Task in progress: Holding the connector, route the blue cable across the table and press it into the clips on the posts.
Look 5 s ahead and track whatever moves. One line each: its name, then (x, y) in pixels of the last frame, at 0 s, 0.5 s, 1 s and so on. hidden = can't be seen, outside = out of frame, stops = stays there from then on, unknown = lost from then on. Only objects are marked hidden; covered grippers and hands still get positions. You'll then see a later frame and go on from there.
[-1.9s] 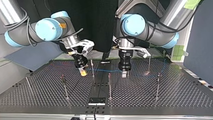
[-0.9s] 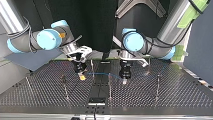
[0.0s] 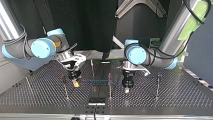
blue cable with connector: (129, 75) (129, 74) (129, 72) (128, 70) (127, 69) stops
robot's left gripper: (127, 92) (126, 89) (126, 84) (122, 74) (115, 69) (102, 66) (101, 71) (97, 76) (96, 81) (96, 86) (95, 84)
robot's right gripper: (79, 82) (79, 82) (80, 81) (78, 81) (76, 78) (75, 79) stops

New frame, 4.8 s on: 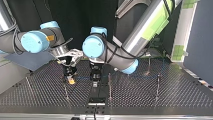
blue cable with connector: (126, 69) (126, 68) (126, 67) (126, 66) (126, 65) (126, 64) (126, 63) (125, 63) (124, 63) (123, 64) (122, 65)
robot's left gripper: (95, 85) (97, 83) (100, 73) (100, 66) (99, 60) (99, 55) (98, 56) (97, 58) (101, 63) (101, 65) (101, 72)
robot's right gripper: (74, 79) (75, 78) (76, 75) (80, 67) (80, 61) (84, 55) (82, 55) (80, 56) (78, 57) (75, 60) (72, 63)

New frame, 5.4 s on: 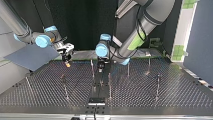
robot's left gripper: (100, 71) (101, 67) (98, 63) (90, 57) (81, 53) (82, 53) (79, 60) (80, 61) (80, 61) (80, 59) (80, 55)
robot's right gripper: (70, 63) (70, 63) (67, 64) (64, 63) (64, 62) (62, 62) stops

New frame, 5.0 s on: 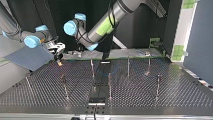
blue cable with connector: (118, 65) (118, 65) (118, 65) (118, 65) (118, 65) (118, 65) (118, 65) (118, 66) (115, 66) (113, 67) (111, 68)
robot's left gripper: (80, 55) (81, 56) (80, 57) (80, 62) (81, 61) (81, 63) (81, 63) (82, 65) (79, 66) (76, 67) (73, 70)
robot's right gripper: (62, 62) (62, 62) (62, 62) (62, 62) (62, 62) (62, 62) (62, 62) (63, 64) (54, 69) (48, 72) (45, 74)

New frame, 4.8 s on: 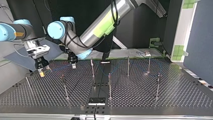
blue cable with connector: (112, 68) (110, 69) (109, 69) (108, 70) stops
robot's left gripper: (74, 68) (74, 73) (76, 78) (76, 82) (79, 87) (79, 86) (79, 84) (79, 80) (67, 77) (74, 81) (77, 81)
robot's right gripper: (46, 73) (43, 75) (41, 77) (41, 77) (39, 78) (38, 79) (38, 79) (38, 79) (39, 79) stops

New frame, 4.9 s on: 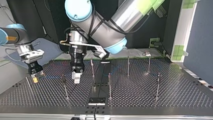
robot's left gripper: (76, 80) (91, 84) (93, 71) (97, 60) (99, 54) (104, 47) (109, 40) (113, 34) (114, 32) stops

